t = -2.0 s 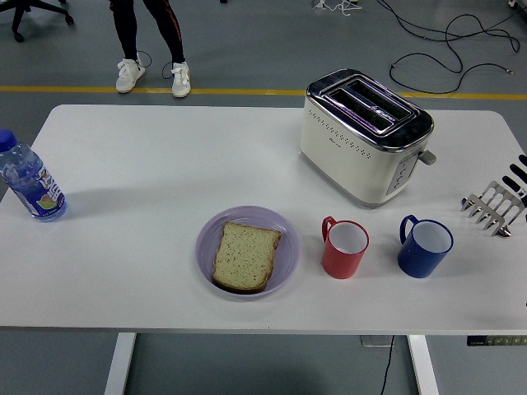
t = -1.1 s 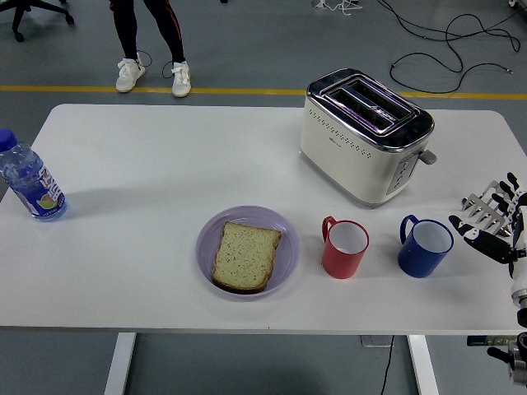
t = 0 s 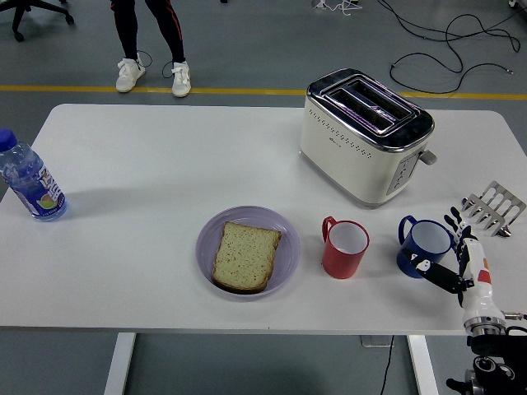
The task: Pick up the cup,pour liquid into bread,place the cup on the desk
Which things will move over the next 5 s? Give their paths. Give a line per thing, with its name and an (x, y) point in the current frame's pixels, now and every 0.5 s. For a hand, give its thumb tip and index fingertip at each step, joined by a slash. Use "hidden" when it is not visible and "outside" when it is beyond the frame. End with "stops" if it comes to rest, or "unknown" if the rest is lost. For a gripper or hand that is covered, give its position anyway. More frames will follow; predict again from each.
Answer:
blue mug: (424, 248) (424, 248) (426, 246) (426, 246) (426, 246) (428, 245) (426, 244) (441, 221) (441, 164) (391, 146) (320, 151)
five-fingered robot hand: (403, 250)/(452, 207) (407, 249)/(455, 211) (403, 249)/(451, 216) (400, 251)/(444, 219) (401, 252)/(442, 226) (404, 251)/(443, 228) (406, 247)/(443, 225) (423, 220)/(463, 207) (419, 169)/(461, 146) (369, 158)/(406, 121) (302, 171)/(331, 119)

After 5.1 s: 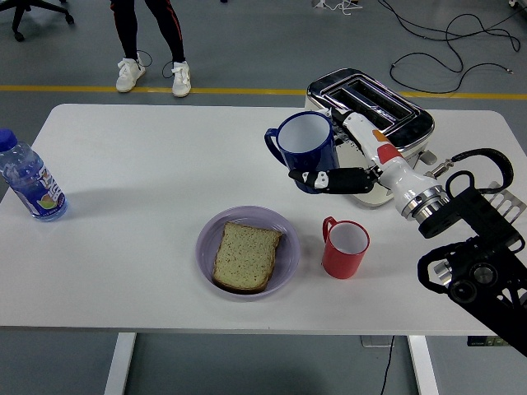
blue mug: (306, 151) (274, 160) (249, 169) (238, 178) (244, 176) (242, 172) (261, 134) (309, 89) (404, 127) (447, 168) (451, 207)
five-fingered robot hand: (289, 174)/(316, 118) (262, 190)/(263, 137) (245, 197)/(230, 147) (241, 200)/(210, 158) (252, 197)/(218, 162) (251, 191)/(217, 158) (257, 159)/(246, 112) (291, 116)/(313, 57) (386, 128)/(422, 101) (424, 174)/(466, 149) (427, 214)/(469, 191)

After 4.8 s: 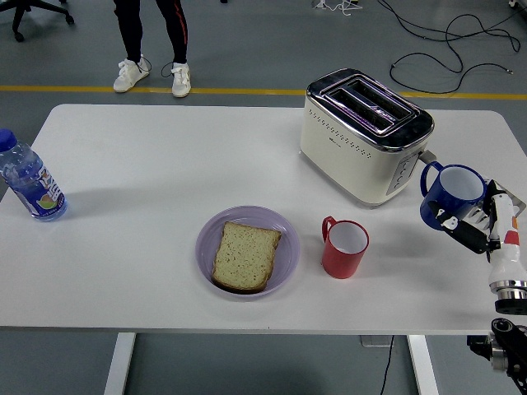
blue mug: (453, 196) (447, 224) (446, 233) (444, 238) (446, 241) (446, 242) (447, 242) (447, 248) (448, 247) stops
five-fingered robot hand: (429, 203)/(472, 181) (424, 230)/(464, 206) (423, 237)/(463, 215) (421, 241)/(461, 221) (423, 243)/(462, 223) (423, 244)/(464, 220) (424, 245)/(468, 208) (425, 253)/(469, 213) (429, 262)/(467, 213) (426, 243)/(469, 193) (429, 216)/(482, 164)

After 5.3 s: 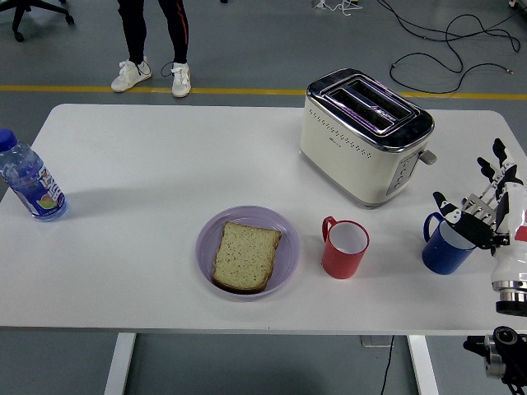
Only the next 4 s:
five-fingered robot hand: (436, 193)/(497, 139) (507, 171)/(524, 112) outside outside outside outside outside outside outside

